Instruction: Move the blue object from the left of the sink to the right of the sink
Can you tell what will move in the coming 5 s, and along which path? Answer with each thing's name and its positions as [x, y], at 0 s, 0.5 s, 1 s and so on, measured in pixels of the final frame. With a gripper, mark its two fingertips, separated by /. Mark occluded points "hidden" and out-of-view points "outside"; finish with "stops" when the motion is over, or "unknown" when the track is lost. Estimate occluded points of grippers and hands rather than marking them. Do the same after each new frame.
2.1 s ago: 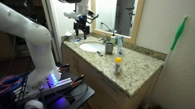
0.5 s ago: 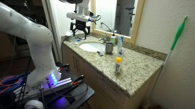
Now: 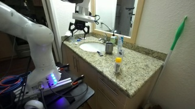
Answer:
gripper: [84, 38]/[73, 37] [86, 39]/[75, 38] [86, 42]/[78, 41] [82, 31]/[74, 32] [80, 28]/[74, 30] [78, 28]/[74, 31] [71, 27]/[69, 29] [72, 27]/[70, 30] [76, 28]/[76, 32] [76, 30]/[77, 33] [77, 32]/[80, 35]

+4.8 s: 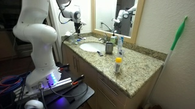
gripper: [77, 33]/[79, 35] [78, 33]/[80, 36] [77, 36]/[80, 38] [76, 37]/[80, 40] [76, 38]/[80, 40] [77, 37]/[81, 39] [77, 37]/[81, 39] [77, 37]/[81, 39] [76, 40]/[80, 41] [77, 40]/[80, 41] [78, 40]/[80, 41]

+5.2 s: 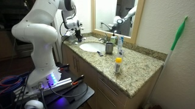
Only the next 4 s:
small blue object: [80, 40] [82, 36] [84, 36] [87, 37] [92, 39] [96, 42] [101, 47] [104, 52] [105, 54]
gripper: [79, 40]/[81, 40] [81, 35]/[82, 35] [84, 37]/[85, 38] [87, 37]/[87, 38] [94, 39]/[93, 40] [96, 42]/[94, 43] [105, 48]/[102, 50] [106, 51]/[103, 53] [106, 53]/[103, 54]

